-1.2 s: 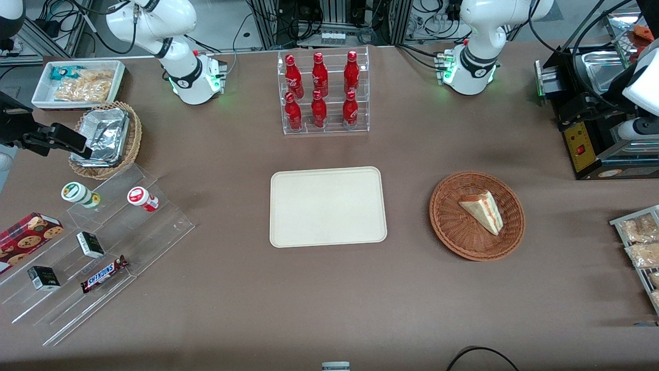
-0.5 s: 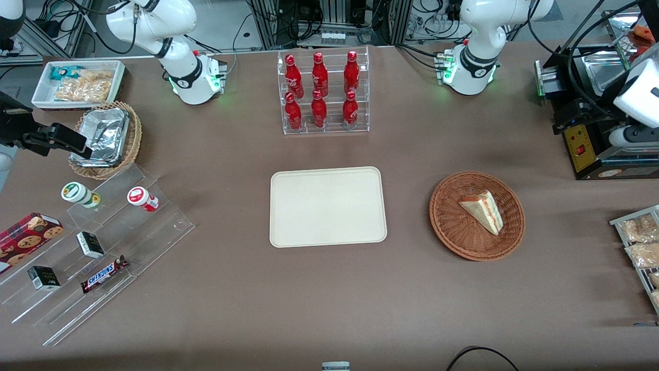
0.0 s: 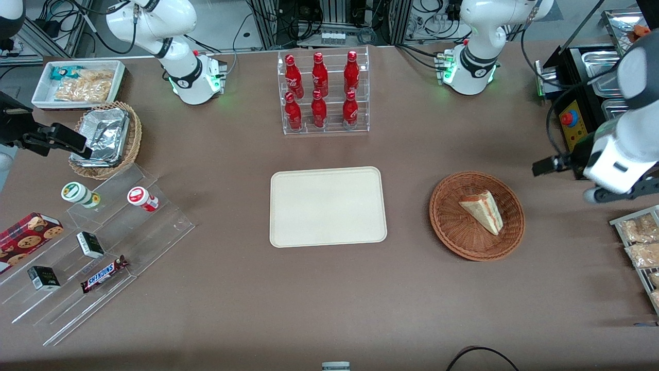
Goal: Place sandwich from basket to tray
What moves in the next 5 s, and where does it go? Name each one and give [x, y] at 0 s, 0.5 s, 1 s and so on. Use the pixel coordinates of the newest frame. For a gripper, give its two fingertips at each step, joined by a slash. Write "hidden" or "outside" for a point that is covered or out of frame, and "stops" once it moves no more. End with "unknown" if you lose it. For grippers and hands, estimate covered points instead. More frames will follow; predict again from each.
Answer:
triangular sandwich: [483, 211] [483, 211] [483, 211] [483, 211] [483, 211] [485, 214] [489, 209] [453, 196] [386, 191] [351, 195] [343, 201]
gripper: [535, 172]/[572, 165] [515, 197]/[544, 182] [503, 206]/[525, 186] [483, 206]/[500, 187] [477, 210]/[494, 190] [479, 210]/[487, 201] [495, 204]/[501, 198] [449, 183]/[454, 181] [379, 171]/[384, 170] [335, 180]/[340, 180] [325, 186]/[329, 186]

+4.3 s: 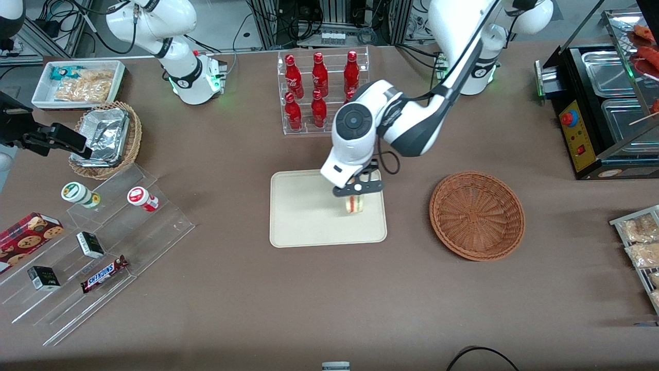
triangular sandwich: [354, 193] [347, 198] [339, 204] [334, 206] [332, 203] stops
gripper: [351, 177]/[356, 177] [325, 185]/[329, 185] [326, 190]/[330, 190] [333, 195]/[337, 194] [327, 190]/[337, 189] [319, 191]/[348, 187] [383, 187]/[416, 174] [480, 139]/[520, 127] [546, 101]/[589, 94] [543, 118]/[588, 116] [559, 120]/[605, 117]

